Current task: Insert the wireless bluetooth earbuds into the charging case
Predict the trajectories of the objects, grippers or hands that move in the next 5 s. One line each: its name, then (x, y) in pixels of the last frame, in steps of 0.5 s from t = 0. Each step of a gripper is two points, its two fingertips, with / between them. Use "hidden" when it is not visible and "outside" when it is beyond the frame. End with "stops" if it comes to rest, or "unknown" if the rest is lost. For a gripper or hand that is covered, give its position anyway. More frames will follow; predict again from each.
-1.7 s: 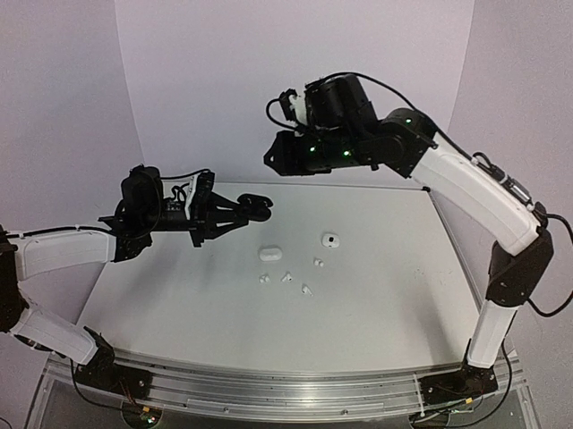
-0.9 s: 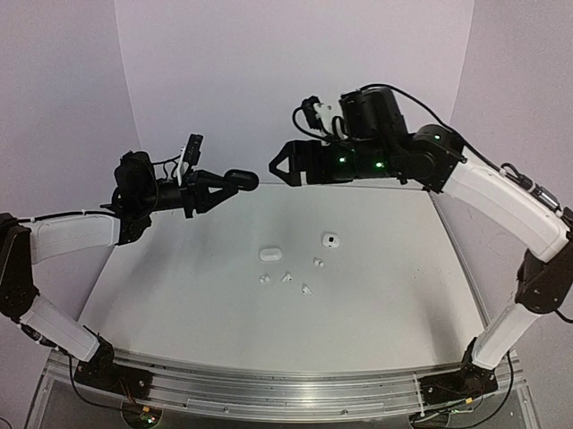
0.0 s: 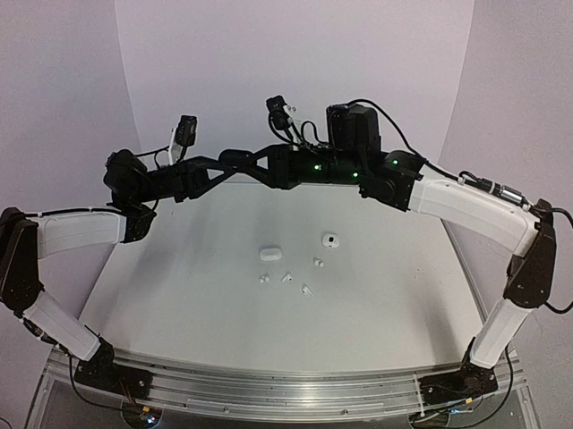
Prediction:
black charging case: (236, 160) (248, 153) (348, 199) (389, 230) stops
robot's left gripper: (235, 168)/(231, 170) (239, 167)/(231, 174) (230, 179)/(237, 195) (232, 189)/(242, 205) (235, 193)/(244, 208) (235, 193)/(244, 208) (235, 192)/(244, 207) (235, 191)/(244, 206) (235, 191)/(244, 206) (231, 191)/(242, 206) (228, 196)/(239, 211)
robot's right gripper: (238, 166)/(245, 165) (249, 159)/(254, 158) (381, 187)/(386, 190) (392, 230)/(396, 233) (390, 234)/(396, 239) (395, 231)/(403, 236) (390, 236)/(391, 236) (390, 239)/(390, 239) (390, 236)/(390, 236) (367, 212)/(385, 217) (327, 240)/(339, 220)

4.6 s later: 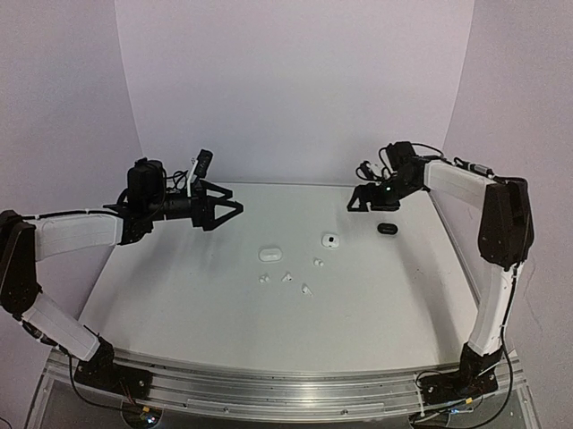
white charging case with dark spot: (330, 240) (330, 240) (330, 240) (330, 237) (330, 236) hidden (251, 173) (248, 173) (248, 174) (247, 188) (246, 194)
robot's left gripper: (230, 195)/(241, 209) (227, 197)/(239, 211) (227, 198)/(239, 213) (227, 198)/(239, 213) (228, 194)/(239, 205) (234, 175)/(238, 186) (237, 171)/(241, 180) (240, 174)/(241, 177) (239, 174)/(240, 177) (239, 184)/(238, 191) (239, 189)/(237, 198)
robot's right gripper: (348, 210)/(370, 209) (328, 241)/(340, 220) (329, 253)/(336, 233) (330, 247)/(332, 240) (324, 206)/(329, 195) (266, 174)/(272, 157) (249, 187)/(252, 169) (246, 186)/(249, 169) (241, 194)/(250, 156) (261, 200)/(278, 161) (254, 208)/(261, 190)

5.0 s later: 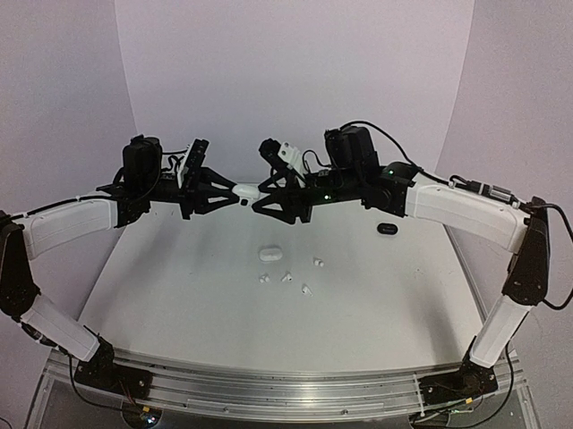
white charging case with dark spot: (246, 194) (245, 194) (239, 189) (237, 187) (237, 187) (237, 187) (236, 187) (236, 190) (235, 194) (237, 197) (237, 199)
robot's left gripper: (239, 189)/(237, 198) (238, 190)/(236, 199) (241, 187)/(237, 205) (242, 193)/(239, 204) (242, 193)/(239, 204) (242, 193)/(239, 204) (241, 194)/(239, 202) (241, 197)/(239, 205) (239, 200)/(238, 210) (240, 206)/(238, 215) (240, 209)/(237, 217)
robot's right gripper: (254, 208)/(261, 190) (252, 202)/(253, 199) (248, 197)/(249, 193) (246, 193)/(247, 189) (246, 193)/(248, 189) (246, 194)/(248, 189) (246, 194)/(248, 190) (243, 197)/(249, 183) (240, 199)/(246, 187) (241, 184)/(248, 173) (239, 185)/(248, 170)

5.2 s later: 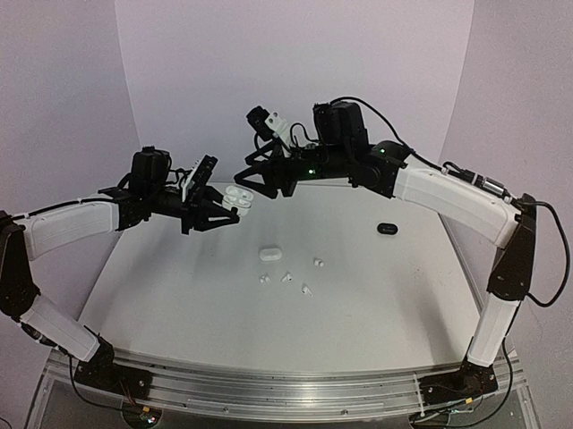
white charging case with dark spot: (237, 200) (227, 209) (203, 215) (193, 227) (193, 241) (194, 241) (194, 241) (193, 239) (187, 233) (177, 224) (170, 219)
robot's left gripper: (240, 211)/(238, 219) (229, 220)/(230, 227) (207, 220)/(212, 226) (196, 245)/(200, 252) (198, 247)/(202, 255) (198, 247)/(202, 255) (198, 247)/(202, 255) (198, 247)/(202, 255) (190, 239)/(196, 246) (180, 228)/(187, 234) (176, 223)/(183, 230)
robot's right gripper: (237, 179)/(248, 162) (255, 139)/(272, 136) (296, 215)/(317, 218) (294, 265)/(313, 258) (297, 288)/(311, 279) (299, 293)/(309, 286) (302, 293)/(308, 288) (304, 289)/(307, 286) (268, 205)/(272, 205) (187, 190)/(192, 190) (166, 194)/(170, 192)

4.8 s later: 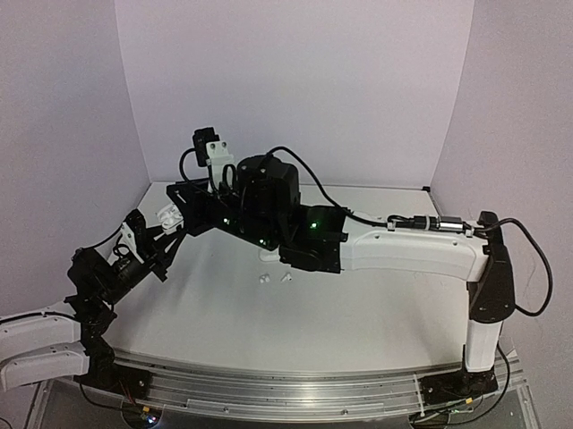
robot's right gripper: (170, 190)/(174, 189) (166, 201)/(170, 199) (169, 202)/(172, 200) (171, 204)/(175, 201) (173, 207)/(176, 204) (171, 211)/(175, 208) (172, 217)/(175, 213) (170, 217)/(175, 211) (159, 227)/(181, 205) (176, 177)/(214, 166) (257, 230)/(281, 233)

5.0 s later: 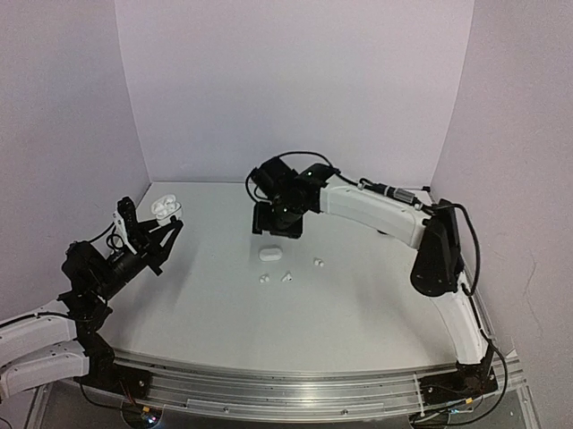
white stemmed earbud: (286, 277) (286, 277) (286, 277) (286, 277) (285, 276) (284, 276) (283, 260) (279, 239) hidden hidden hidden
robot's left gripper: (173, 217)/(179, 222) (173, 219)/(179, 224) (168, 216)/(174, 221) (166, 214)/(172, 219) (165, 214)/(171, 219) (164, 214)/(170, 218) (164, 213)/(170, 218) (166, 214)/(173, 219) (164, 205)/(171, 211) stops
robot's right gripper: (257, 230)/(281, 233) (272, 269)/(294, 280) (284, 262)/(297, 276) (282, 268)/(292, 278) (284, 271)/(291, 280) (285, 273)/(289, 277) (285, 266)/(288, 269) (243, 182)/(247, 182) (150, 161)/(155, 159) (142, 179)/(145, 177) (148, 190)/(152, 188)

